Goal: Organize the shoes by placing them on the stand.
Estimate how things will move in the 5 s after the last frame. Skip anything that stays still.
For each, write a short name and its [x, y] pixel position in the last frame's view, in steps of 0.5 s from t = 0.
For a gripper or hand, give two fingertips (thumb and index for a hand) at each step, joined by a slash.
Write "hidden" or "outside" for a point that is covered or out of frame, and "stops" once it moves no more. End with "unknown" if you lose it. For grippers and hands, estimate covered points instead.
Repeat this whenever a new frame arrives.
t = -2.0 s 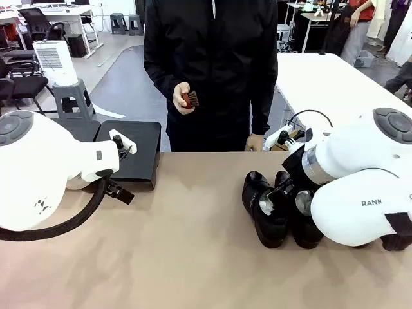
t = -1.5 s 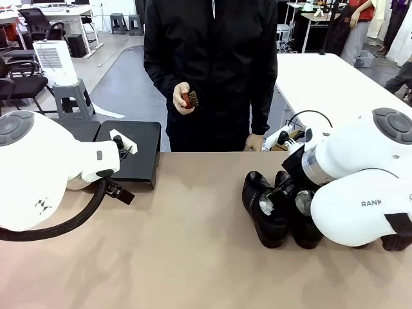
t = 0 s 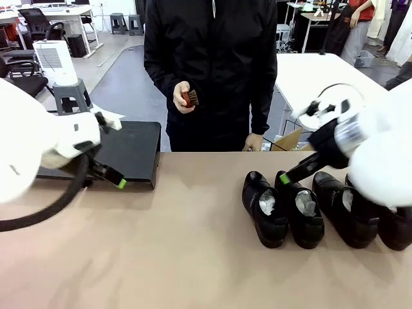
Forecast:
black leather shoe: [265, 209] [265, 209] [265, 209] [266, 209] [266, 209] [262, 183] [253, 145] [244, 112] [235, 84] [226, 81] [222, 83]
wooden shoe brush: [190, 98] [189, 98] [187, 98] [183, 98] [179, 98] [179, 99] [179, 100] [177, 100] [176, 95] [192, 74] [215, 70]
hand on the left: [185, 90]/[186, 104] [183, 90]/[184, 104] [182, 91]/[183, 105] [178, 91]/[178, 105] [173, 90]/[172, 104] [173, 91]/[172, 105] [173, 93]/[175, 106] [172, 94]/[175, 106] [171, 89]/[175, 100] [189, 68]/[198, 72] [214, 65]/[229, 58]
hand on the right: [243, 151]/[252, 156] [243, 151]/[252, 155] [241, 151]/[250, 154] [241, 170]/[264, 172] [241, 190]/[277, 189] [236, 165]/[271, 168] [230, 126]/[253, 138] [225, 98]/[236, 118] [221, 73]/[220, 100] [230, 72]/[216, 97] [246, 78]/[222, 102]
robot's left gripper: [123, 184]/[98, 172] [90, 162]/[67, 158] [72, 158]/[51, 160] stops
robot's right gripper: [306, 165]/[284, 179] [353, 165]/[337, 176] [391, 162]/[374, 167] [388, 162]/[372, 168] [390, 163]/[373, 169] [390, 163]/[373, 169] [390, 164]/[373, 170] [398, 168]/[371, 175] [400, 172]/[370, 181] [399, 186]/[369, 200] [400, 200]/[369, 214]

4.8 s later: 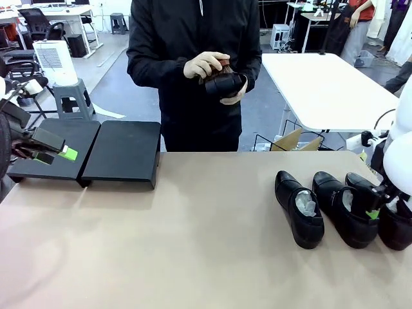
black leather shoe: [223, 83] [220, 84] [223, 82] [226, 79] [224, 76] [226, 75] [226, 81] [226, 96] [227, 101] stops
black leather shoe: [346, 210] [346, 210] [346, 210] [346, 210] [346, 210] [346, 210] [346, 210] [346, 210] [346, 210] [347, 204] [358, 189]
wooden shoe brush: [216, 69] [215, 71] [215, 69] [216, 67] [210, 64] [206, 62] [204, 71] [208, 89] [216, 88] [220, 86] [221, 90]
hand on the left: [214, 64]/[229, 57] [214, 65]/[230, 59] [213, 63]/[227, 57] [213, 62]/[225, 54] [207, 59]/[217, 52] [203, 57]/[213, 53] [204, 61]/[211, 70] [205, 81]/[217, 87] [213, 81]/[230, 82] [219, 79]/[237, 80] [219, 82]/[236, 85]
hand on the right: [246, 79]/[221, 101] [246, 78]/[224, 104] [248, 80]/[223, 100] [250, 83]/[222, 97] [244, 86]/[226, 96] [241, 70]/[241, 88] [237, 83]/[240, 99] [242, 88]/[237, 97] [245, 91]/[241, 100] stops
robot's right gripper: [402, 199]/[370, 213] [398, 200]/[367, 213] [383, 193]/[353, 198] [372, 195]/[351, 198] [374, 203]/[353, 205] [374, 209]/[353, 210] [371, 211]/[350, 211] [364, 213]/[354, 213] [362, 213]/[361, 214] [363, 211]/[361, 211] [380, 188]/[379, 188]

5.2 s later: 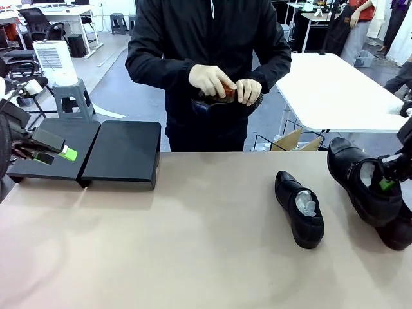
black leather shoe: [225, 103] [226, 91] [228, 78] [223, 80] [229, 81] [236, 78] [239, 80] [244, 82] [249, 85] stops
black leather shoe: [364, 182] [351, 180] [338, 177] [342, 178] [255, 223] [210, 240] [194, 257] stops
wooden shoe brush: [220, 93] [215, 80] [210, 68] [213, 74] [217, 68] [225, 61] [228, 60] [229, 62] stops
hand on the left: [219, 84]/[236, 88] [214, 72]/[224, 81] [209, 61]/[213, 75] [215, 64]/[212, 80] [214, 62]/[226, 55] [222, 56]/[237, 48] [224, 55]/[240, 47] [225, 55]/[241, 48] [223, 58]/[239, 51] [225, 55]/[242, 46] [224, 57]/[240, 50]
hand on the right: [243, 91]/[240, 101] [243, 84]/[238, 99] [243, 76]/[236, 96] [247, 73]/[227, 97] [248, 75]/[229, 95] [255, 74]/[219, 79] [256, 77]/[218, 78] [256, 76]/[218, 77] [255, 73]/[221, 83] [255, 75]/[217, 88] [254, 74]/[219, 91]
robot's right gripper: [383, 187]/[381, 187] [379, 192]/[378, 192] [362, 180]/[360, 179] [361, 185]/[359, 184] [283, 228]/[281, 228] [231, 247]/[229, 247] [210, 264]/[209, 264] [215, 262]/[199, 260] [229, 263]/[195, 261] [233, 261]/[196, 259] [232, 261]/[195, 259]

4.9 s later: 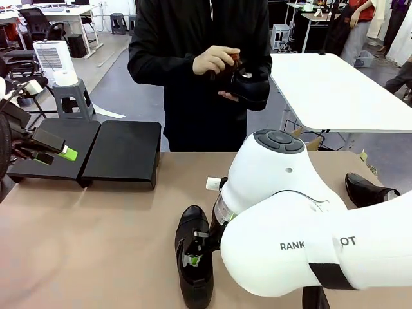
black leather shoe: [245, 85] [248, 85] [250, 89] [247, 89] [242, 89] [236, 92] [233, 90] [230, 85] [227, 80] [225, 73] [227, 84]
wooden shoe brush: [227, 64] [229, 62] [225, 67] [224, 72] [227, 72] [228, 74] [227, 75] [226, 75] [226, 76] [227, 62] [223, 66]
hand on the left: [223, 58]/[239, 51] [227, 55]/[243, 48] [223, 62]/[239, 56] [222, 66]/[239, 61] [226, 67]/[244, 62] [228, 68]/[245, 65] [227, 69]/[243, 70] [227, 69]/[240, 75] [226, 69]/[237, 79] [224, 58]/[238, 53] [223, 59]/[239, 57]
hand on the right: [255, 75]/[219, 93] [252, 71]/[219, 86] [249, 71]/[224, 100] [243, 72]/[231, 104] [243, 71]/[231, 105] [242, 74]/[234, 100] [240, 73]/[234, 97] [236, 69]/[230, 96] [232, 65]/[227, 94] [238, 62]/[220, 88] [238, 68]/[236, 89]
robot's left gripper: [73, 157]/[51, 159] [73, 157]/[51, 159] [77, 155]/[55, 157] [94, 167]/[61, 168] [129, 174]/[95, 177] [184, 220]/[143, 224] [221, 255]/[177, 253] [248, 257]/[206, 252] [252, 260]/[211, 260] [241, 256]/[203, 260] [234, 267]/[210, 268]
robot's right gripper: [232, 261]/[195, 258] [273, 234]/[236, 232] [350, 188]/[313, 179] stops

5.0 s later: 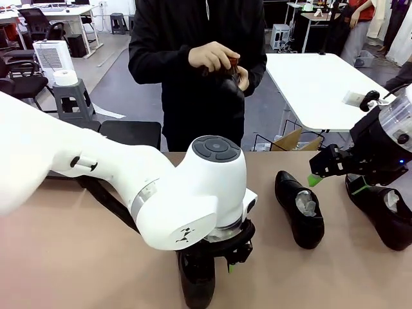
black leather shoe: [227, 84] [233, 80] [235, 83] [236, 86] [247, 153] [254, 191] [258, 210] stops
black leather shoe: [196, 257] [199, 257] [168, 223] [138, 189] [108, 164] [93, 141] [86, 120] [93, 125] [100, 130] [104, 136] [102, 140]
wooden shoe brush: [223, 66] [204, 60] [192, 72] [180, 85] [184, 87] [187, 89] [189, 90] [187, 90] stops
hand on the left: [223, 59]/[239, 57] [201, 57]/[213, 50] [189, 67]/[199, 68] [178, 77]/[184, 86] [184, 78]/[187, 89] [188, 80]/[189, 91] [191, 81]/[192, 93] [187, 81]/[189, 93] [184, 82]/[186, 94] [182, 82]/[185, 95] [183, 80]/[187, 92]
hand on the right: [238, 68]/[236, 89] [240, 66]/[216, 89] [232, 66]/[217, 93] [225, 66]/[219, 97] [238, 132]/[255, 150] [247, 169]/[271, 183] [253, 187]/[276, 201] [245, 170]/[260, 180] [238, 152]/[245, 158] [230, 141]/[231, 145] [242, 142]/[247, 146]
robot's left gripper: [234, 267]/[210, 268] [220, 268]/[216, 268] [218, 263]/[216, 263] [164, 205]/[162, 205] [106, 163]/[104, 163] [87, 144]/[85, 143] [94, 131]/[93, 130] [110, 144]/[109, 143] [110, 142]/[109, 142] [111, 146]/[110, 146] [110, 149]/[108, 148]
robot's right gripper: [349, 190]/[311, 181] [349, 190]/[311, 181] [349, 190]/[312, 181] [349, 190]/[312, 181] [349, 190]/[312, 181] [364, 189]/[326, 179] outside/[384, 184] outside/[377, 185] stops

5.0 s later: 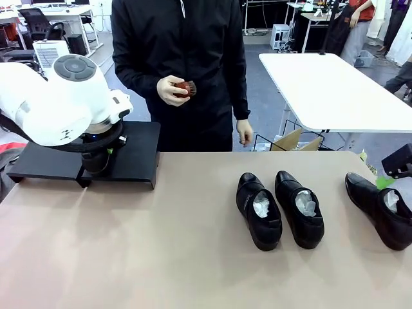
black leather shoe: [300, 210] [300, 210] [300, 210] [300, 210] [310, 176] [259, 102] [245, 93] [232, 84] [223, 78] [223, 81] [226, 84]
wooden shoe brush: [185, 89] [196, 91] [192, 92] [189, 93] [192, 93] [192, 84] [194, 78] [197, 71] [205, 66] [216, 70] [219, 71]
hand on the left: [183, 80]/[187, 92] [196, 82]/[198, 95] [192, 82]/[191, 96] [190, 84]/[187, 97] [192, 84]/[191, 97] [190, 75]/[193, 88] [194, 68]/[195, 81] [198, 60]/[197, 74] [207, 51]/[207, 61] [214, 61]/[226, 54] [217, 64]/[232, 57]
hand on the right: [242, 142]/[247, 146] [275, 149]/[293, 153] [277, 185]/[315, 188] [279, 198]/[315, 192] [289, 160]/[314, 159] [247, 89]/[239, 114] [244, 87]/[232, 108] [241, 85]/[225, 101] [241, 80]/[221, 98] [245, 73]/[226, 101] [248, 73]/[229, 103]
robot's left gripper: [110, 149]/[108, 148] [115, 145]/[99, 142] [116, 136]/[85, 132] stops
robot's right gripper: outside/[377, 185] outside/[377, 185] outside/[377, 185] outside/[377, 185] outside/[385, 182] outside outside outside outside [401, 202]/[374, 205] [365, 184]/[336, 186]

